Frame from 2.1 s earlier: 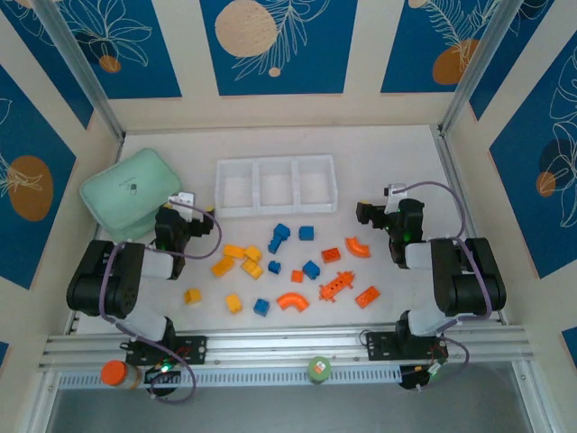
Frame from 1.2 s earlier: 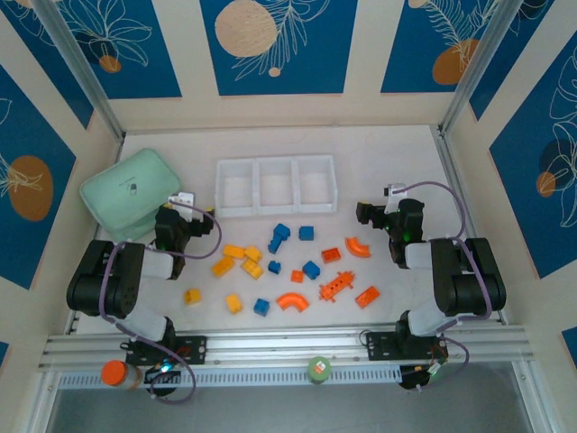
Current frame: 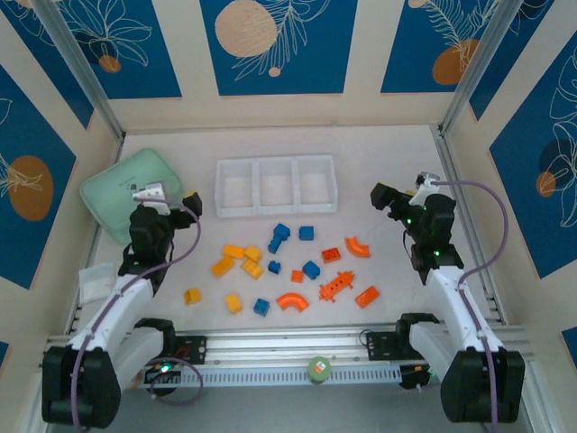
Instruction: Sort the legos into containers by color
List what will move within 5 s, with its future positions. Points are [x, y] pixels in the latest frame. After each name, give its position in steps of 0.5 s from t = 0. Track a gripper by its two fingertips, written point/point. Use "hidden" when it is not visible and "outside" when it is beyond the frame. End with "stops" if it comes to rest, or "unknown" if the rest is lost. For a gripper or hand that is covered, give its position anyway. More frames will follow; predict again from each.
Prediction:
robot's left gripper: [159, 198]/[191, 193] [166, 222]/[194, 210] [221, 240]/[249, 239] [258, 245]/[280, 251] [268, 240]/[285, 247] [269, 241]/[282, 247] [273, 243]/[278, 246] [260, 224]/[266, 226] [237, 192]/[242, 192] [232, 194]/[243, 193] [232, 198]/[248, 197]
robot's right gripper: [380, 185]/[408, 193] [362, 209]/[389, 219] [332, 233]/[360, 237] [318, 249]/[345, 252] [319, 250]/[346, 253] [319, 249]/[346, 252] [320, 249]/[347, 252] [310, 245]/[337, 246] [289, 235]/[316, 234] [287, 231]/[313, 230] [298, 227]/[324, 229]

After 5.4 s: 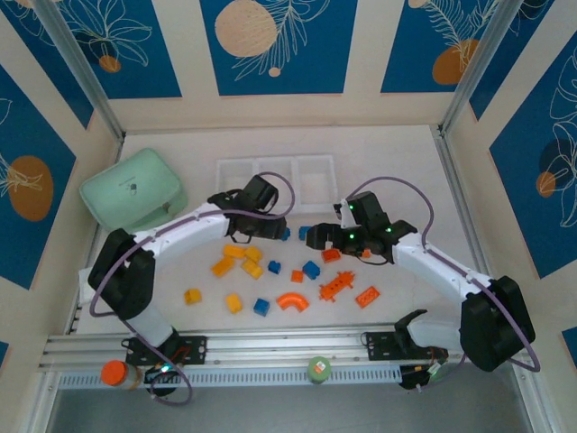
blue square lego brick: [281, 232] hidden hidden hidden hidden hidden hidden [244, 190] stops
robot's left gripper: [258, 226]/[278, 229] [266, 233]/[289, 237] [272, 230]/[291, 234] [276, 230]/[288, 233] [268, 229]/[280, 231] [237, 192]/[249, 191] [233, 185]/[246, 184] [231, 182]/[249, 181] [264, 210]/[286, 209] [284, 232]/[308, 230] [292, 233]/[316, 232]
robot's right gripper: [309, 241]/[335, 245] [312, 241]/[337, 245] [315, 238]/[340, 244] [315, 238]/[340, 244] [306, 238]/[331, 241] [291, 233]/[316, 234] [290, 228]/[315, 229] [298, 223]/[323, 225] [316, 230]/[342, 235] [332, 232]/[356, 242] [333, 229]/[355, 239]

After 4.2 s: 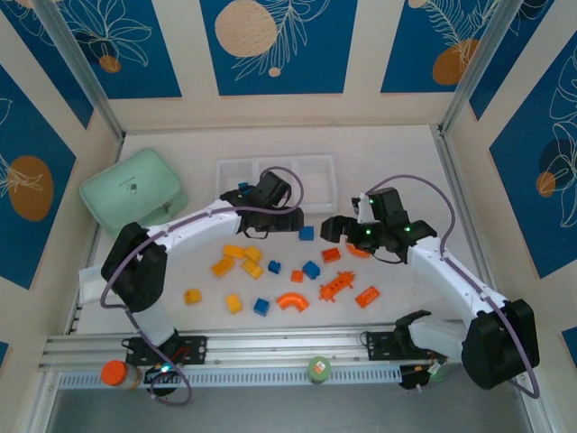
blue square lego brick: [307, 233] hidden hidden hidden hidden hidden hidden hidden hidden [234, 180] [234, 180]
robot's left gripper: [274, 223]/[297, 222] [289, 234]/[313, 233] [291, 234]/[313, 234] [293, 233]/[306, 234] [286, 231]/[299, 231] [252, 206]/[265, 204] [231, 179]/[242, 177] [226, 176]/[242, 174] [223, 183]/[243, 181] [247, 228]/[268, 229] [260, 262]/[281, 267]
robot's right gripper: [323, 233]/[348, 240] [333, 230]/[356, 240] [332, 228]/[354, 239] [332, 228]/[353, 239] [322, 231]/[345, 239] [296, 232]/[320, 235] [285, 225]/[310, 227] [285, 224]/[309, 226] [289, 222]/[313, 223] [295, 247]/[320, 249] [301, 260]/[327, 262]

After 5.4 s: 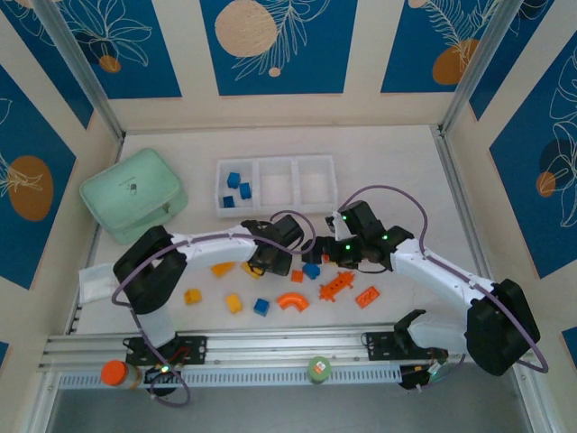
robot's left gripper: [267, 263]/[282, 267] [271, 264]/[280, 266] [267, 238]/[276, 239] [233, 188]/[242, 188] [230, 184]/[244, 182] [230, 186]/[246, 185] [262, 228]/[280, 230] [290, 254]/[309, 261] [305, 262]/[324, 270] [306, 265]/[319, 271] [304, 258]/[315, 264]
robot's right gripper: [304, 257]/[330, 260] [305, 257]/[330, 260] [300, 249]/[324, 252] [287, 235]/[312, 239] [286, 224]/[311, 229] [293, 225]/[318, 229] [307, 244]/[333, 249] [325, 262]/[352, 270] [332, 264]/[359, 273] stops

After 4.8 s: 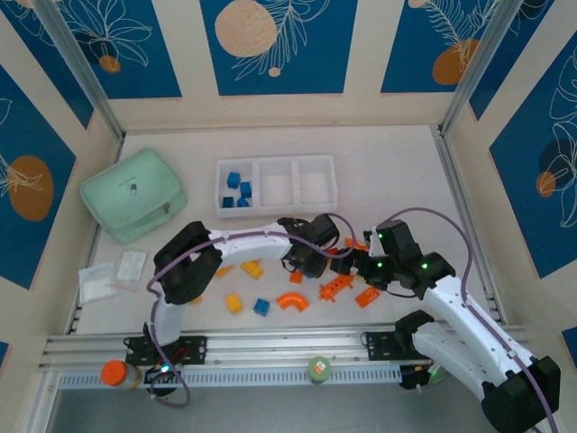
blue square lego brick: [311, 270] hidden hidden hidden hidden hidden [234, 190] stops
robot's left gripper: [306, 264]/[317, 270] [286, 227]/[298, 231] [237, 190]/[249, 190] [229, 184]/[243, 182] [227, 179]/[244, 177] [233, 203]/[253, 203] [243, 258]/[265, 260] [249, 288]/[271, 290] [252, 307]/[269, 311] [256, 306]/[266, 308] [254, 278]/[264, 280]
robot's right gripper: [333, 265]/[359, 275] [325, 258]/[349, 264] [301, 238]/[324, 242] [290, 221]/[312, 224] [290, 218]/[313, 220] [296, 234]/[320, 235] [295, 268]/[318, 262] [294, 276]/[317, 268] [295, 275]/[318, 267] [296, 275]/[319, 267] [299, 265]/[323, 259]

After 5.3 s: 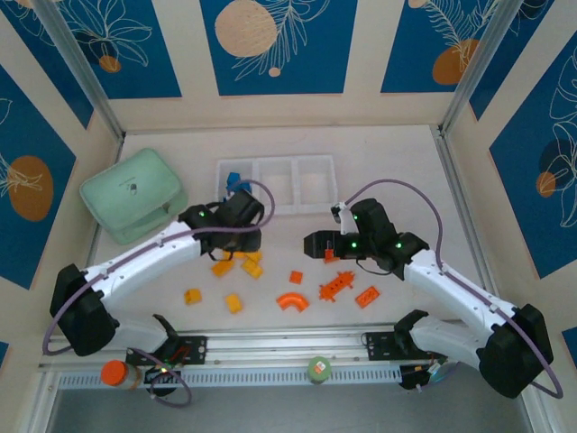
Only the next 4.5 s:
robot's left gripper: [243, 240]/[253, 240] [231, 194]/[240, 193] [233, 173]/[245, 171] [230, 175]/[246, 173] [252, 215]/[270, 215] [276, 266]/[295, 270] [284, 278]/[303, 282] [288, 276]/[303, 280] [290, 277]/[299, 279] [288, 251]/[297, 253]
robot's right gripper: [305, 246]/[330, 245] [293, 226]/[317, 228] [293, 218]/[316, 221] [296, 218]/[319, 221] [304, 233]/[329, 234] [323, 258]/[348, 264] [329, 262]/[355, 270] [330, 263]/[355, 272] [330, 263]/[355, 272] [328, 254]/[352, 261]

